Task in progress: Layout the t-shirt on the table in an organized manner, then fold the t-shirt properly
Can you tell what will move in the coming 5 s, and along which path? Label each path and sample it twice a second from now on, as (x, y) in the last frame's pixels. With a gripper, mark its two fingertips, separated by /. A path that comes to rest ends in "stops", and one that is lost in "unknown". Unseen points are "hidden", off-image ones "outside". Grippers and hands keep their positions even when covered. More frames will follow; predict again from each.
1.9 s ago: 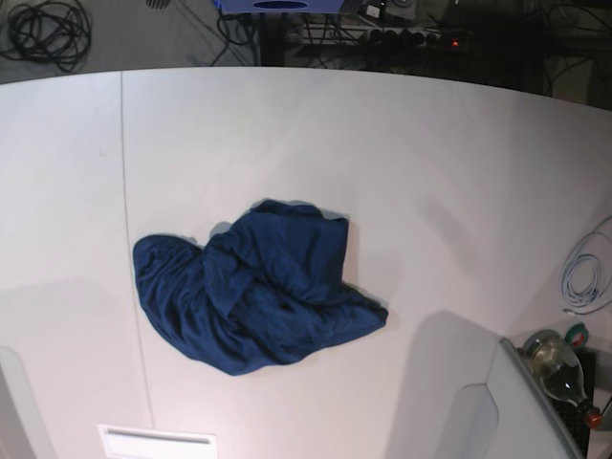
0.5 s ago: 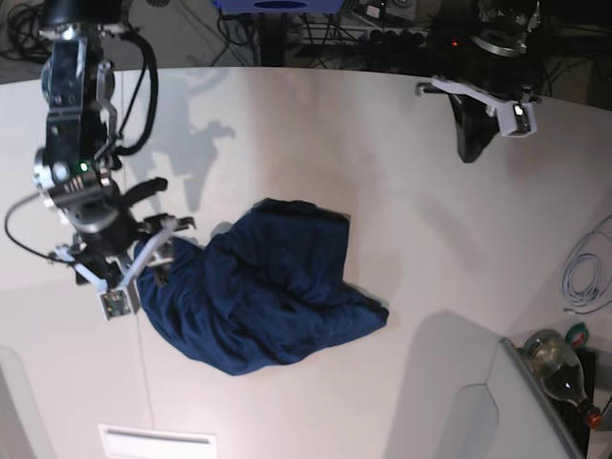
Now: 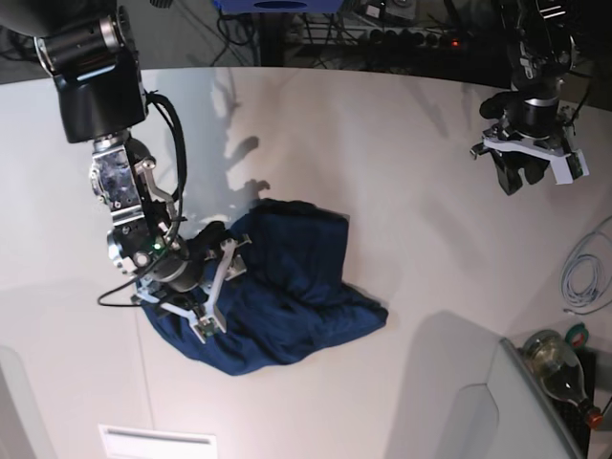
dark blue t-shirt: (256, 291) (256, 291) (250, 285) (247, 283) (245, 282) (245, 282) (245, 282) (237, 277) (244, 285) (272, 292) (301, 300)
robot's left gripper: (529, 178)/(509, 186) (531, 181)/(512, 190) (473, 190)/(451, 196) (378, 284)/(347, 285) (299, 322)/(259, 308) (264, 315)/(225, 298) (251, 298)/(249, 298) (275, 314)/(273, 313) (315, 358)/(313, 357) outside (443, 377)/(441, 377)
robot's right gripper: (235, 288)/(198, 306) (220, 290)/(218, 291) (148, 299)/(146, 299) (139, 274)/(137, 275) (143, 260)/(141, 261) (142, 260)/(141, 260) (143, 260)/(141, 260) (142, 223)/(141, 224) (152, 325)/(150, 325) outside (145, 338)/(144, 339)

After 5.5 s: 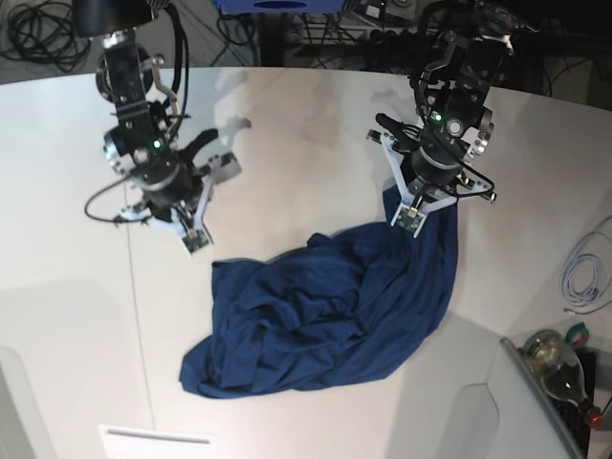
dark blue t-shirt: (329, 307) (329, 307) (329, 307) (316, 287) (303, 268) (272, 254) (269, 244) (265, 241) (258, 251) (252, 257) (248, 258)
robot's left gripper: (418, 193)/(416, 192) (419, 193)/(417, 192) (419, 193)/(417, 192) (428, 208)/(426, 207) (375, 178)/(373, 177) (372, 160)/(371, 159) (399, 187)/(344, 143) (347, 298)/(347, 298) (415, 244)/(414, 244) (409, 218)/(409, 218) (544, 222)/(544, 222)
robot's right gripper: (199, 225)/(195, 227) (268, 273)/(238, 287) (271, 277)/(257, 283) (229, 285)/(228, 285) (154, 232)/(153, 232) (102, 232)/(95, 231) (164, 228)/(129, 239) (269, 187)/(266, 188) (192, 232)/(190, 233) (178, 298)/(175, 298) (216, 255)/(172, 277)

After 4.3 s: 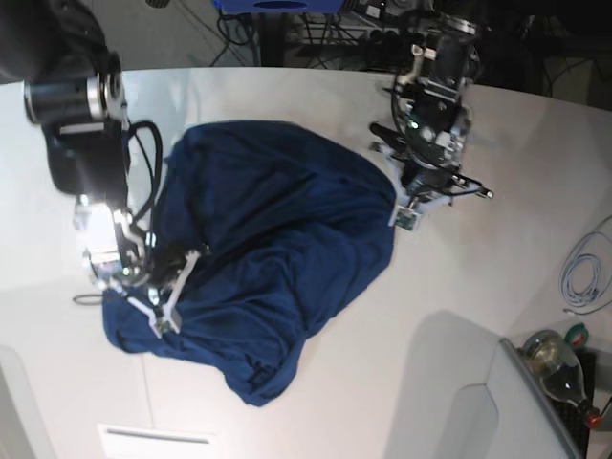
dark blue t-shirt: (253, 256) (249, 258) (248, 258) (245, 258) (237, 258) (228, 258) (224, 257) stops
robot's left gripper: (415, 202)/(415, 202) (487, 225)/(487, 225) (545, 197)/(545, 197) (539, 182)/(538, 182) (516, 192)/(516, 192) (569, 154)/(569, 154) (567, 147)/(567, 147) stops
robot's right gripper: (180, 280)/(178, 281) (155, 300)/(128, 309) (218, 257)/(185, 273) (171, 278)/(170, 278) (60, 270)/(59, 270) (260, 207)/(225, 234) (326, 156)/(305, 179) (311, 152)/(307, 156) (325, 154)/(321, 158) (329, 145)/(307, 167) (311, 137)/(310, 138)

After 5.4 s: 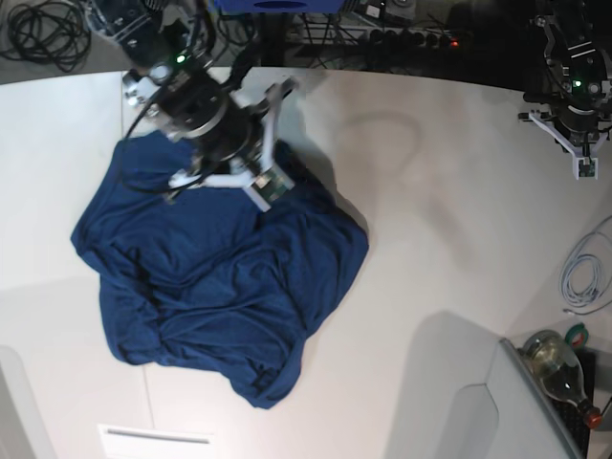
dark blue t-shirt: (216, 263) (205, 273) (202, 275) (199, 277) (197, 276) (194, 274) (193, 274) (193, 275) (195, 273) (200, 262) (201, 260)
robot's left gripper: (568, 147)/(568, 147) (568, 148)/(568, 148) (566, 147)/(566, 147) (564, 143)/(564, 143) (565, 146)/(565, 146) (565, 147)/(564, 147) (556, 148)/(555, 148) (534, 155)/(534, 155) (504, 159)/(504, 159) (439, 209)/(438, 209) (406, 265)/(356, 251)
robot's right gripper: (273, 183)/(271, 184) (161, 274)/(159, 275) (261, 236)/(232, 252) (256, 247)/(250, 251) (257, 237)/(256, 238) (119, 423)/(117, 423) (170, 297)/(123, 301) (298, 274)/(263, 306) (288, 262)/(287, 263) (314, 227)/(303, 238) (182, 235)/(132, 245)

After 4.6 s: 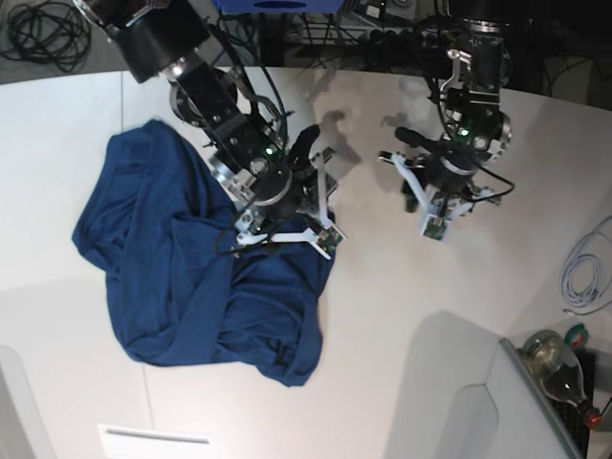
dark blue t-shirt: (201, 259) (201, 261) (203, 259) (207, 257) (234, 251) (239, 248) (236, 246) (233, 254) (229, 263) (209, 327) (189, 393)
robot's left gripper: (427, 213)/(412, 208) (373, 270)/(326, 252) (324, 254)/(295, 237) (354, 227)/(353, 227) (392, 193)/(391, 193) (390, 183)/(390, 182) (383, 192)/(382, 191) (298, 231)/(298, 230) (383, 262)/(382, 261) (359, 391)/(359, 390) outside
robot's right gripper: (319, 220)/(292, 245) (169, 222)/(120, 230) (141, 214)/(94, 218) (130, 211)/(88, 210) (100, 238)/(59, 236) (99, 214)/(58, 203) (86, 187)/(84, 186) (50, 223)/(48, 223) (33, 248)/(31, 247) (14, 358)/(12, 357) outside

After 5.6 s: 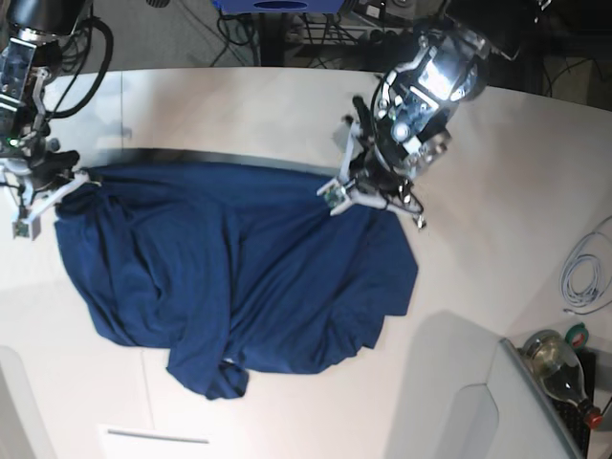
dark blue t-shirt: (239, 264) (244, 255) stops
robot's left gripper: (366, 198)/(366, 197) (386, 202)/(369, 185) (443, 286)/(424, 283) (407, 294)/(386, 295) (408, 298)/(373, 300) (399, 284)/(367, 286) (389, 298)/(388, 298) (401, 302)/(377, 304) (395, 287)/(373, 288) (391, 304)/(390, 304) (464, 269)/(464, 269)
robot's right gripper: (59, 208)/(57, 208) (65, 195)/(63, 195) stops

